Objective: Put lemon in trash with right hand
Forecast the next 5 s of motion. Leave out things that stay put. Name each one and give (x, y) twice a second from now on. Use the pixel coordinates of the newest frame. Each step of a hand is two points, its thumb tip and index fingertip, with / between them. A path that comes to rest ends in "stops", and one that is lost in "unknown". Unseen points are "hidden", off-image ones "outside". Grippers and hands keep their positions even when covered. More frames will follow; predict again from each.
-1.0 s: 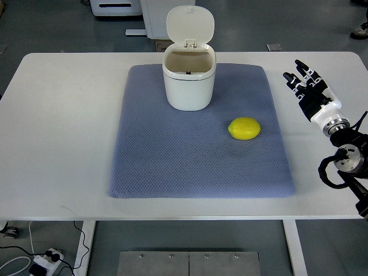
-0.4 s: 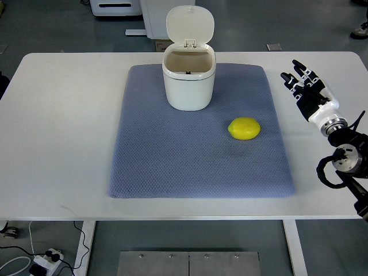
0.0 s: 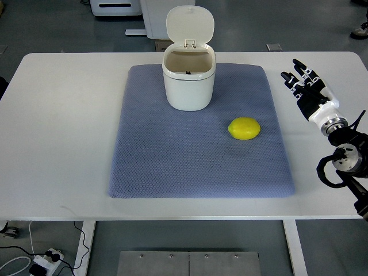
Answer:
black and white robot hand: (282, 73)/(294, 60) (283, 70)/(295, 57) (283, 68)/(295, 54) (281, 67)/(292, 51) (279, 65)/(289, 48) (270, 80)/(279, 60) (258, 103)/(265, 80) (246, 124)/(252, 98) (243, 130)/(249, 105) (240, 136)/(247, 111) (239, 133)/(244, 113)

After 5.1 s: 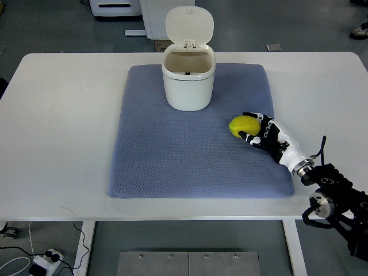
yellow lemon: (245, 126) (252, 106) (259, 74) (248, 51) (222, 43) (206, 41) (204, 42) (201, 46) hidden hidden hidden
black and white robot hand: (239, 133)/(243, 114) (246, 110)/(249, 92) (253, 79)/(256, 60) (242, 55)/(245, 35) (215, 48)/(218, 27) (199, 46)/(202, 26) (196, 46)/(200, 26) (192, 51)/(197, 31) (189, 58)/(195, 29) (204, 55)/(211, 27) (242, 55)/(251, 30)

